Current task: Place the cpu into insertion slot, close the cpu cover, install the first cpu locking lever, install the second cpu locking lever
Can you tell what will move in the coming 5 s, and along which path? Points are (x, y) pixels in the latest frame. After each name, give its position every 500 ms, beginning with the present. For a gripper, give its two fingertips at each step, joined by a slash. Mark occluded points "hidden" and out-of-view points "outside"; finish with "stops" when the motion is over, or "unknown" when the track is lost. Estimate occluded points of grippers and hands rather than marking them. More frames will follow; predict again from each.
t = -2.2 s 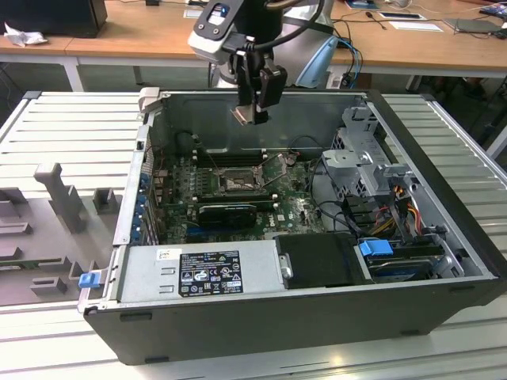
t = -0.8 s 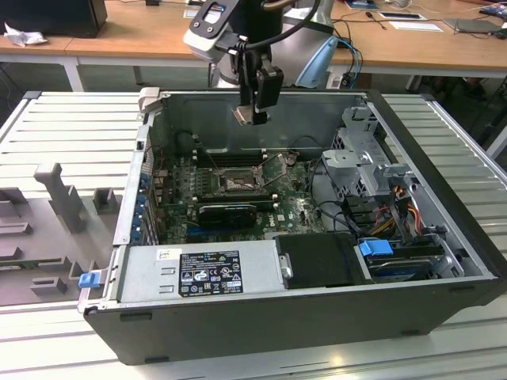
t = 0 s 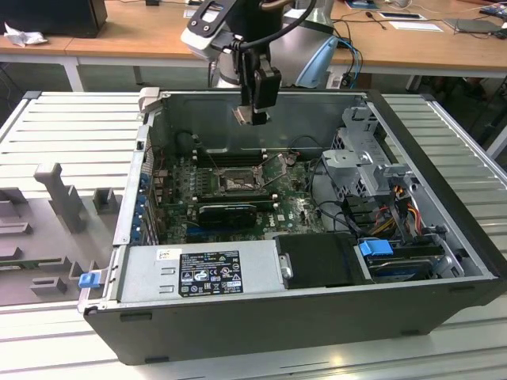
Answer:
square silver CPU chip: (252, 115) (252, 115) (252, 116) (252, 116) (253, 116) (252, 119) (252, 123) (252, 125) (252, 129) (251, 133) (249, 139)
gripper: (258, 125)/(249, 109) (257, 125)/(250, 109) (257, 125)/(250, 109) (257, 125)/(251, 109) (256, 127)/(253, 111) (255, 130)/(253, 113) (255, 134)/(252, 117) (255, 136)/(252, 119) (254, 139)/(252, 122) (254, 145)/(251, 128) (251, 150)/(248, 134)

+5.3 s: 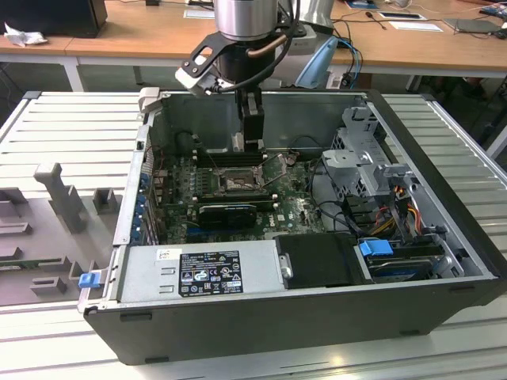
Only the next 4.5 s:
square silver CPU chip: (248, 142) (248, 145) (248, 148) (248, 150) (247, 151) (247, 153) (247, 155) (247, 158) (246, 163) (246, 166)
gripper: (251, 154)/(248, 137) (250, 157)/(247, 140) (250, 158)/(247, 141) (250, 159)/(247, 142) (250, 161)/(247, 144) (250, 163)/(247, 146) (249, 166)/(247, 149) (249, 169)/(246, 152) (248, 175)/(245, 159) (247, 176)/(245, 159)

